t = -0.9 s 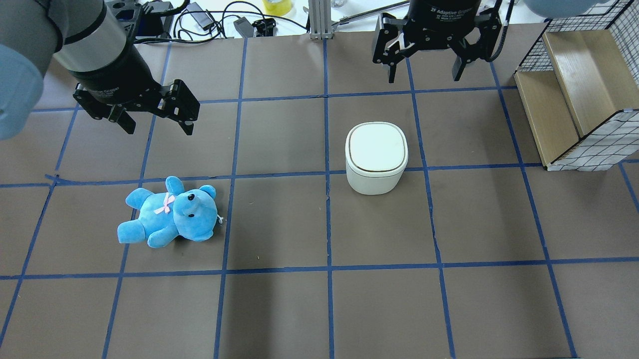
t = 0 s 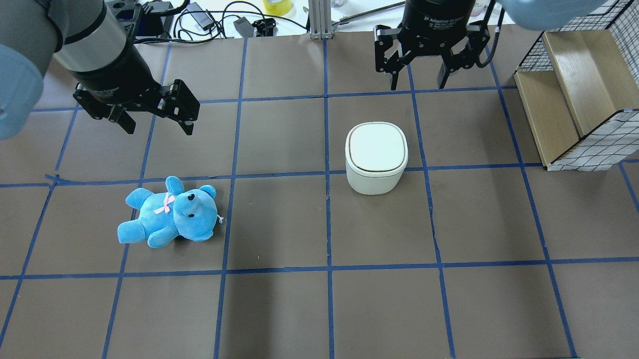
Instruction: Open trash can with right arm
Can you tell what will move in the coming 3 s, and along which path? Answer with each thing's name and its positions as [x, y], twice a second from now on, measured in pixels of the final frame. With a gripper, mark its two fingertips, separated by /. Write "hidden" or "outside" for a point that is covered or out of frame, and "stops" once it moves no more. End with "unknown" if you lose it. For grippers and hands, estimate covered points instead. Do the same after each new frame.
robot's right gripper: [391, 86]/[443, 84] [396, 121]/[399, 121] [390, 142]/[390, 142] [390, 150]/[390, 150] [389, 141]/[393, 141] [389, 90]/[425, 90] [400, 67]/[457, 66]

